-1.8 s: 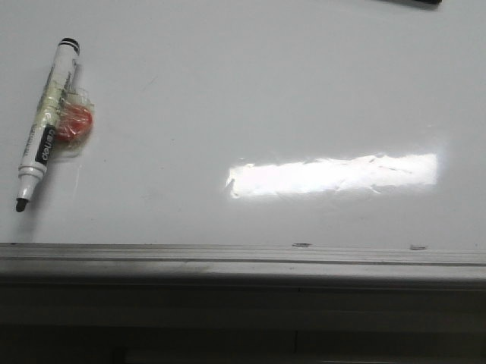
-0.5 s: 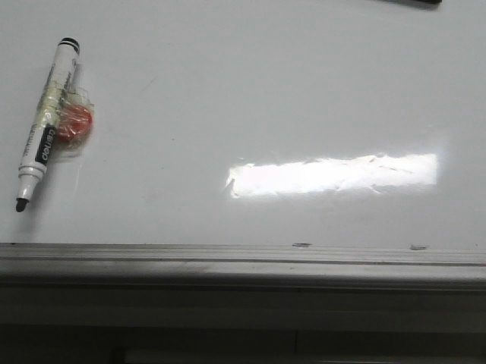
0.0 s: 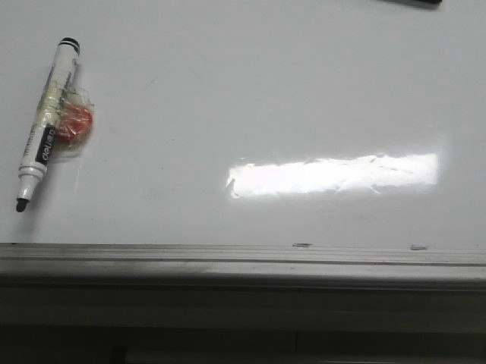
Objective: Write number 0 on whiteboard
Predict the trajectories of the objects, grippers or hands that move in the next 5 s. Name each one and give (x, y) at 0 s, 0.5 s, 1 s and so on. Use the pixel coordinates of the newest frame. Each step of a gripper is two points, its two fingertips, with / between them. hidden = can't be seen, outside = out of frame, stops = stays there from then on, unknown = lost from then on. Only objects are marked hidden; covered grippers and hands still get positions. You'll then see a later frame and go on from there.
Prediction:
white marker with taped red magnet: (52, 123) (52, 123) (52, 123) (52, 123) (52, 123) (52, 123) (52, 123) (51, 122) (52, 120) (64, 95) (43, 57)
left gripper: outside outside outside outside outside outside outside (20, 128)/(5, 146) (52, 162)/(26, 173) (50, 166)/(24, 168) (27, 124)/(11, 127)

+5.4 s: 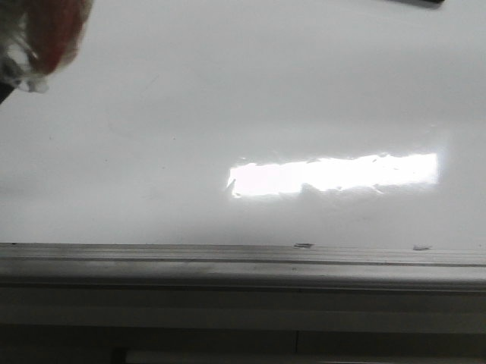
white marker with taped red magnet: (27, 27) (9, 30) (14, 19) (13, 20) (12, 21) (10, 23) (79, 39) hidden hidden hidden hidden
left gripper: (9, 91)/(0, 94) outside (13, 73)/(0, 83) (16, 76)/(0, 85) (17, 79)/(0, 88) (18, 83)/(0, 92) (29, 57)/(2, 53) outside outside outside outside

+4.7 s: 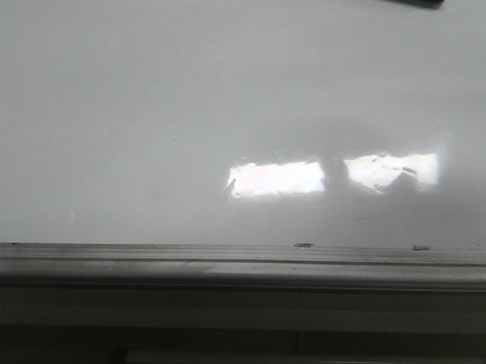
white marker with taped red magnet: hidden hidden hidden hidden hidden hidden (342, 0) (345, 0) (350, 0) (356, 0) (340, 0)

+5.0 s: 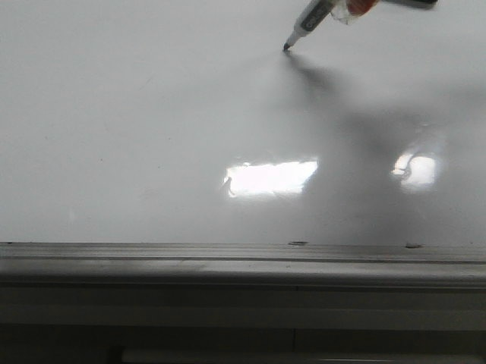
white marker with taped red magnet: (340, 0) (343, 4) (355, 41) (393, 72) (431, 62) (419, 35) (390, 28) (364, 20) hidden (197, 0) hidden
right gripper: outside outside (372, 22)/(386, 26) (421, 59)/(434, 62) (463, 54)/(474, 56) (444, 26)/(456, 29) (412, 22)/(425, 24) (388, 14)/(402, 16) outside outside outside

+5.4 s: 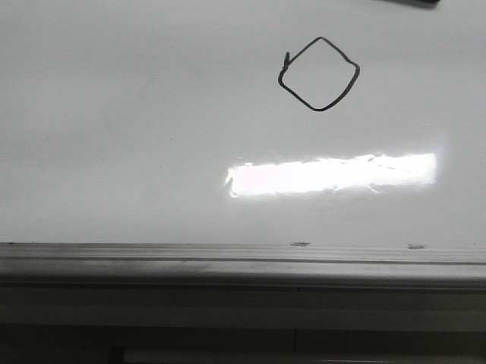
white marker with taped red magnet: hidden hidden hidden (80, 30) (122, 73) (118, 74) (120, 74) stops
left gripper: outside outside outside (98, 68)/(78, 80) (160, 106)/(124, 121) (199, 86)/(126, 115) outside outside outside outside outside

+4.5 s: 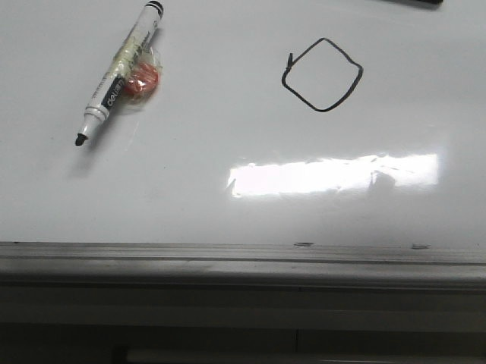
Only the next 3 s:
white marker with taped red magnet: (122, 73) (122, 73) (122, 73) (115, 73) (109, 73) stops

